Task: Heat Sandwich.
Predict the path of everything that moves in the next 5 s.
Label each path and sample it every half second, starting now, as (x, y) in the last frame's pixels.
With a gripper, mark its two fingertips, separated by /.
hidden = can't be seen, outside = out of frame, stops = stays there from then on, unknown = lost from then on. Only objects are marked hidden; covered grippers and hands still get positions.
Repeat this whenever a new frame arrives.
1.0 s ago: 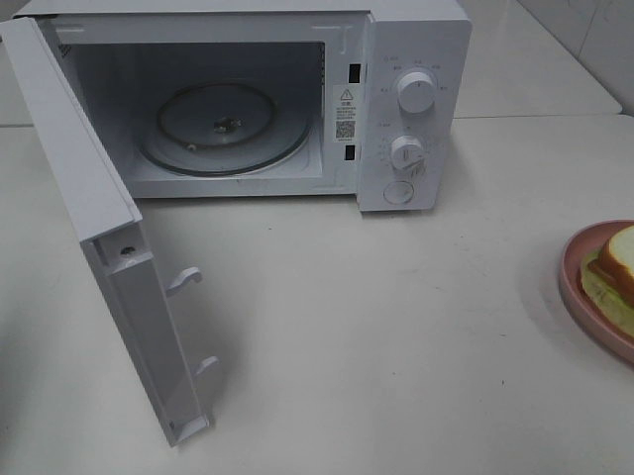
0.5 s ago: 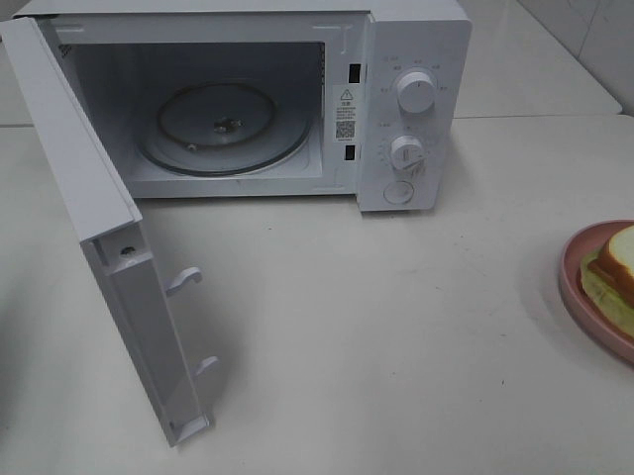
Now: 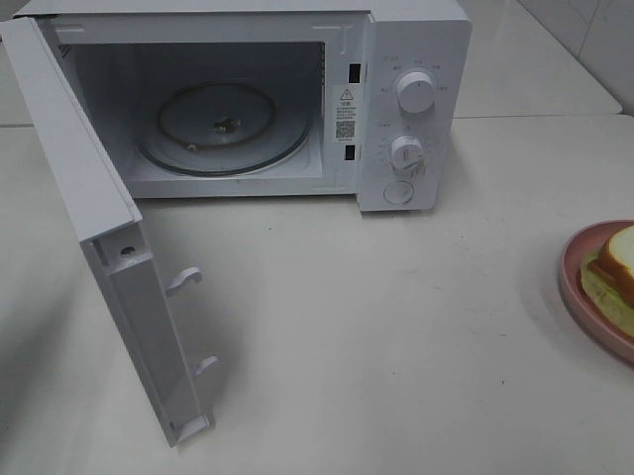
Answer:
white microwave door: (101, 220) (101, 220) (139, 198) (177, 163) (199, 135) (201, 123) stops
black robot gripper: outside (48, 226)/(47, 159) (96, 225)/(87, 165) (172, 196)/(147, 146) (245, 161)/(206, 120) (298, 143)/(254, 109) (331, 147)/(286, 115) (339, 147)/(294, 117) (337, 180)/(299, 167) (328, 276)/(287, 281) (213, 267)/(184, 268)

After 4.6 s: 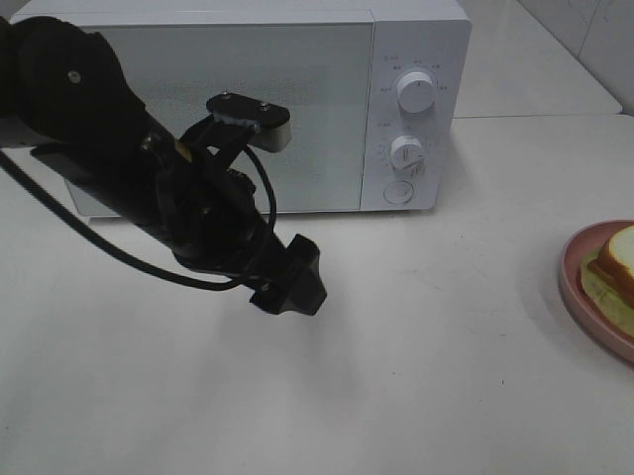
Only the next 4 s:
black robot gripper: (319, 301)/(271, 303) (186, 259)/(162, 259) (48, 236)/(39, 237) outside outside outside outside outside outside

